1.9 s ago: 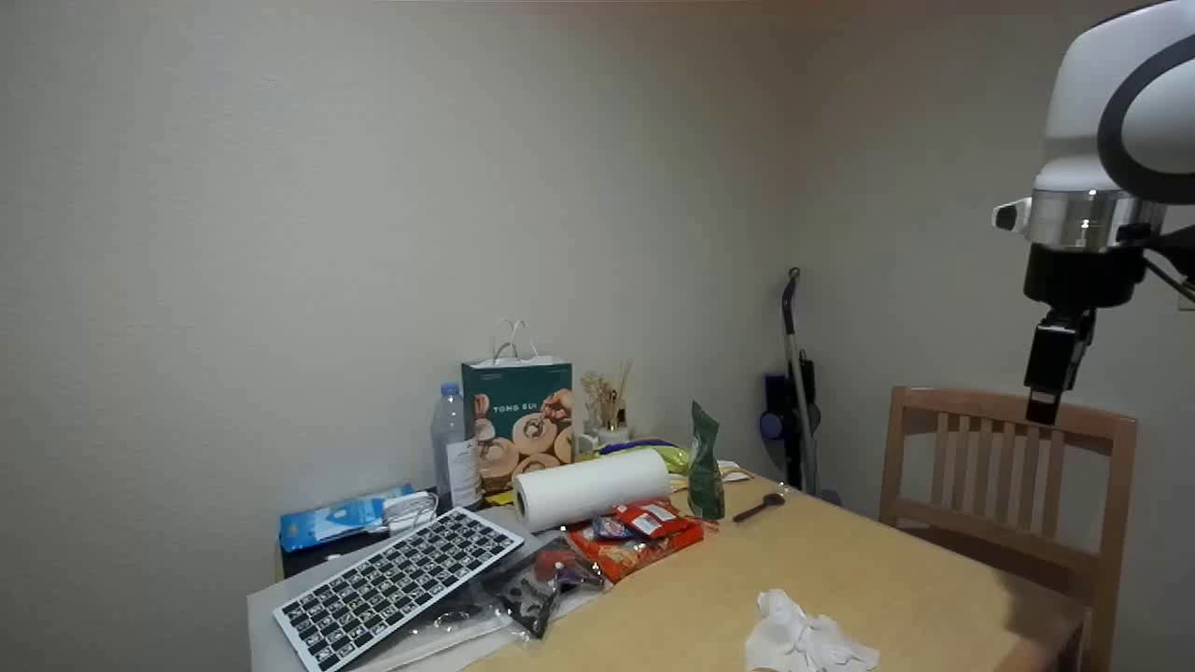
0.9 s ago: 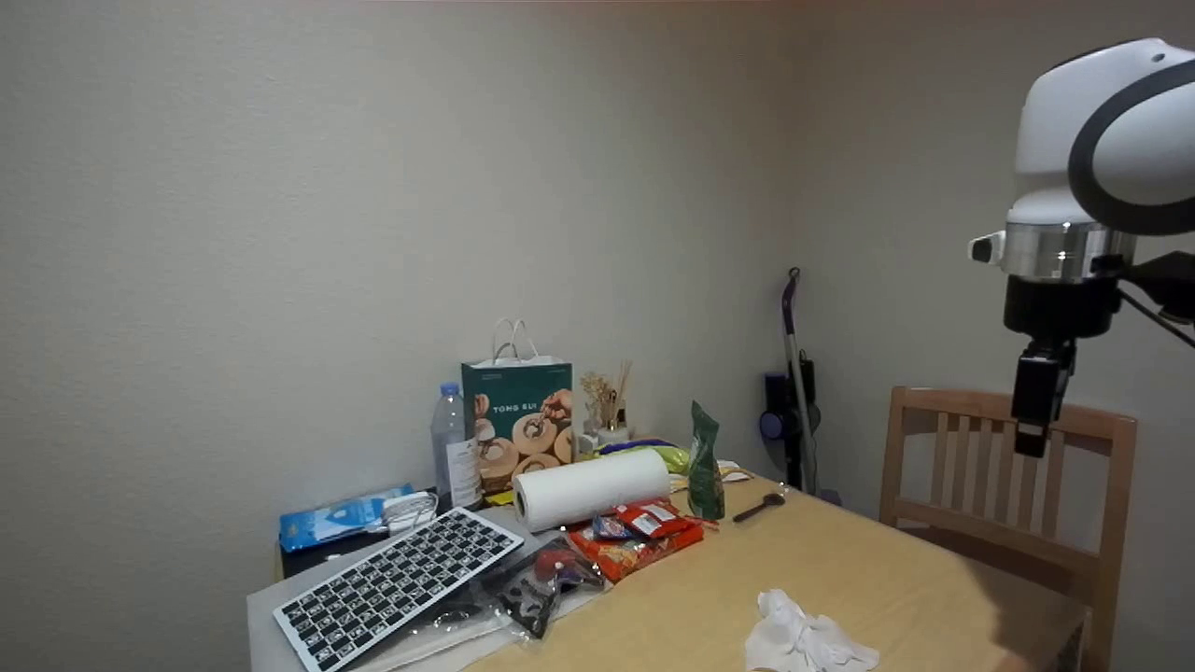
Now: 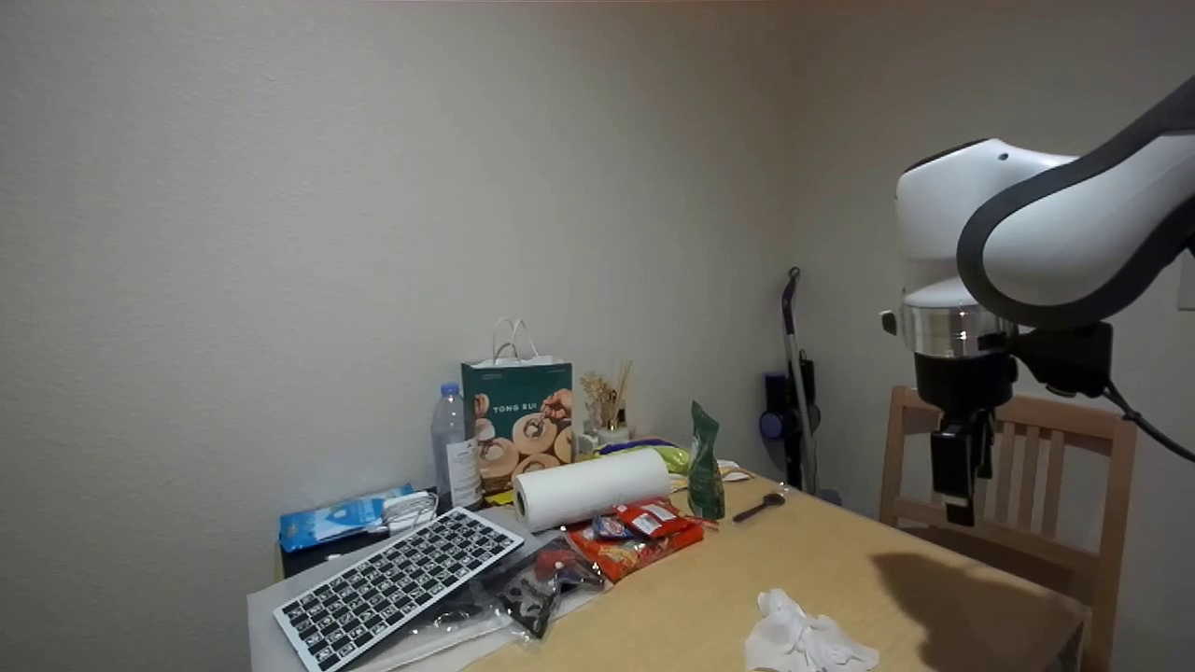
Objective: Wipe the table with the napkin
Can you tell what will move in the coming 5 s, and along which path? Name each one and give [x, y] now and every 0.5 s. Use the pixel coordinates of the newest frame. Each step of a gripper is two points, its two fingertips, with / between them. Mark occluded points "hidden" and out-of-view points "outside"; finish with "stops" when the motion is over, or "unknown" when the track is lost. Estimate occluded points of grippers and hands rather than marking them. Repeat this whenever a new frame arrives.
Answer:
gripper: [981, 478]/[963, 521] [980, 503]/[939, 535] [967, 564]/[914, 593] [922, 559]/[864, 585] [862, 544]/[800, 567] [859, 545]/[798, 568] [833, 577]/[776, 608] [826, 617]/[780, 643] [809, 610]/[789, 622] [812, 599]/[771, 624] [793, 629]/[734, 662]

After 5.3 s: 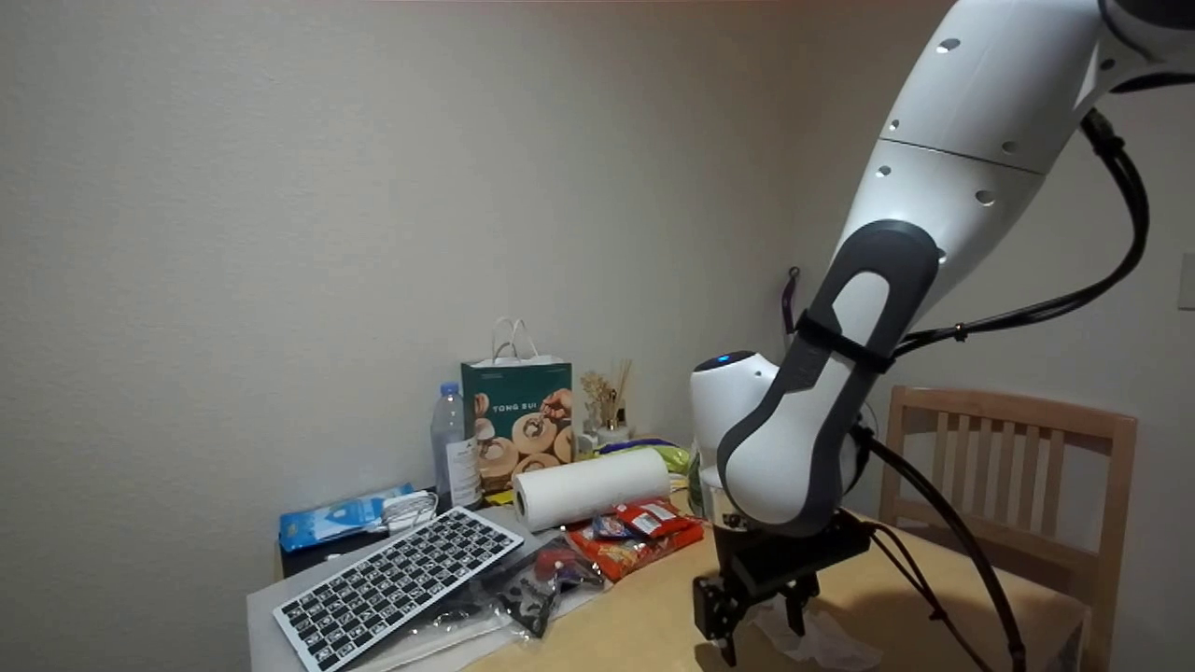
gripper: [795, 633]/[732, 660] [789, 628]/[748, 642] [778, 603]/[747, 610] [802, 604]/[738, 611] [808, 603]/[739, 609] [810, 625]/[740, 609] [806, 620]/[737, 602] [834, 643]/[762, 620] [837, 637]/[766, 613] [817, 632]/[770, 614] [830, 634]/[762, 607]

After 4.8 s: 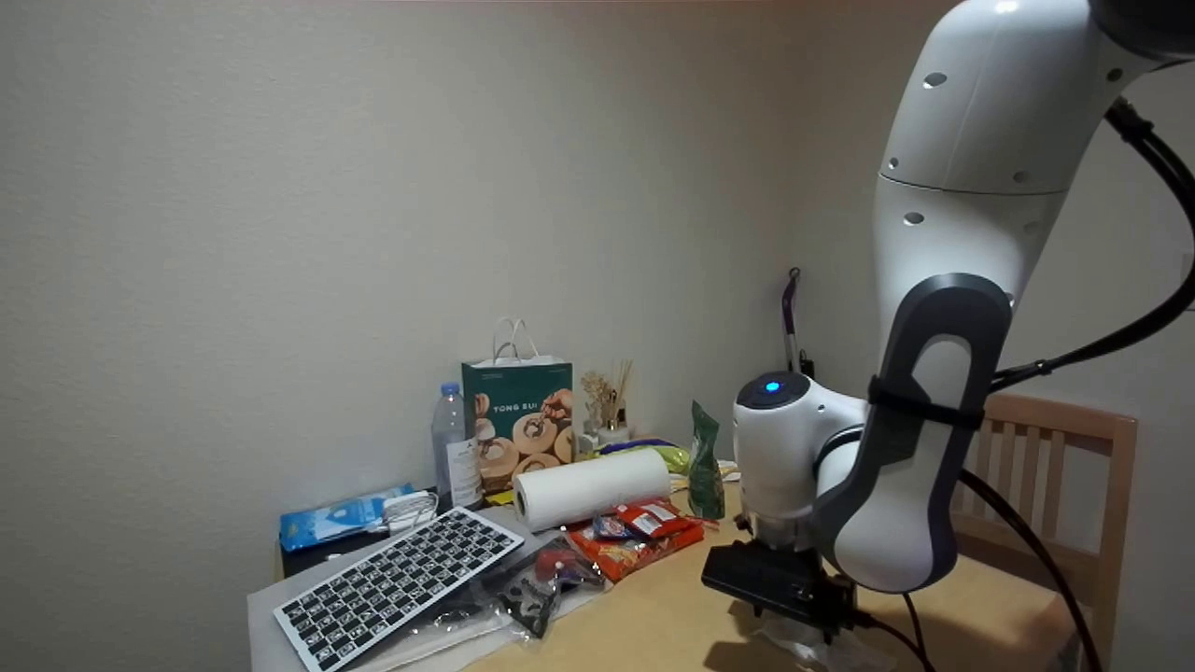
crumpled white napkin: [814, 631] [814, 631] [811, 633] [795, 633] [749, 609] [735, 603] [774, 586] [818, 567] [792, 579] [704, 619] [664, 651]
gripper: [825, 636]/[764, 612] [828, 626]/[771, 602] [830, 630]/[765, 603] [798, 635]/[767, 619] [747, 604]/[741, 601] [730, 597]/[723, 597] [741, 593]/[734, 591] [815, 570]/[809, 567] [840, 563]/[834, 559] [710, 609]/[704, 605] [639, 656]/[631, 654]

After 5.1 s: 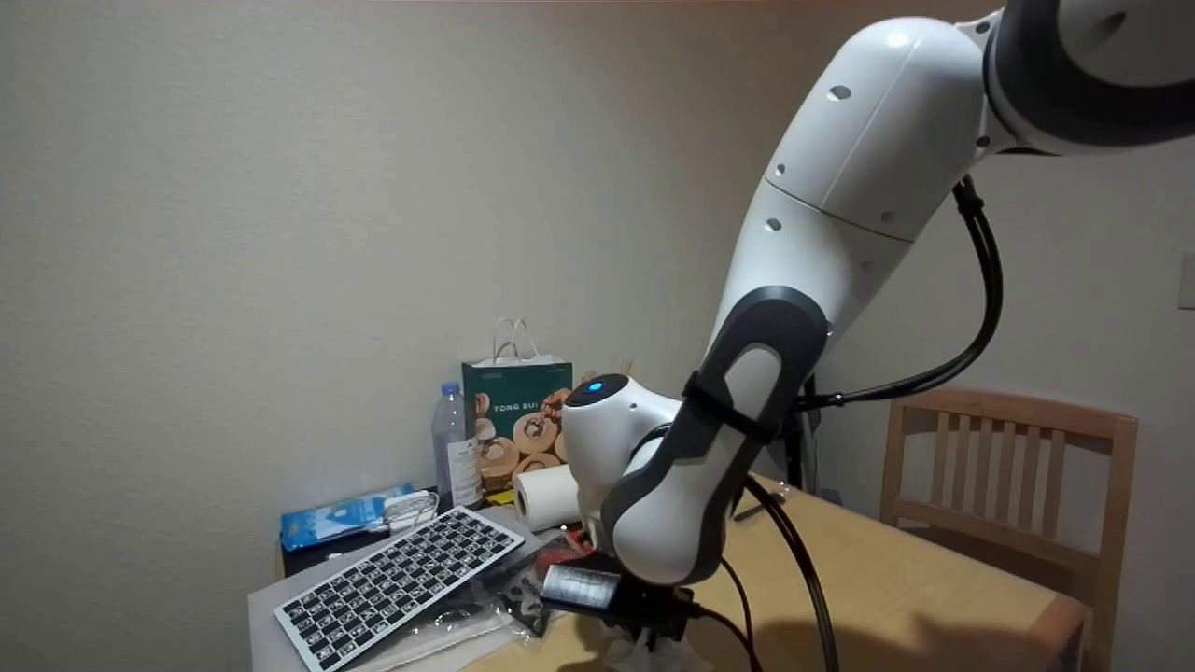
crumpled white napkin: [654, 659] [746, 603] [787, 584] [799, 573] [844, 543] [819, 541] [785, 553] [746, 578] [709, 600] [689, 613] [624, 666]
gripper: [651, 649]/[644, 647] [754, 602]/[748, 599] [784, 588]/[778, 584] [788, 573]/[782, 569] [857, 539]/[853, 535] [844, 550]/[840, 546] [781, 551]/[777, 547] [736, 574]/[730, 571] [712, 596]/[706, 594] [688, 608]/[681, 606] [616, 661]/[609, 661]

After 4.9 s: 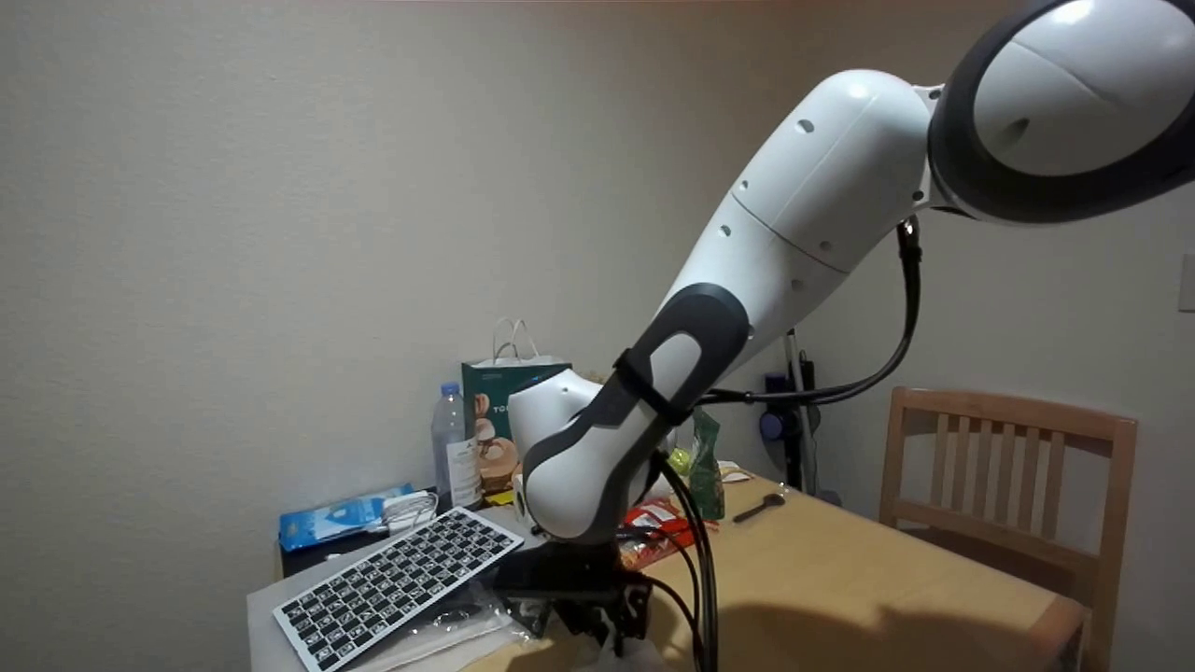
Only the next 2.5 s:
crumpled white napkin: [625, 666] [626, 664] [691, 629] [689, 641] [678, 650] [674, 648]
gripper: [623, 654]/[616, 654] [625, 657]/[618, 658] [686, 622]/[680, 621] [695, 636]/[675, 630] [678, 646]/[623, 636] [669, 623]/[601, 612]

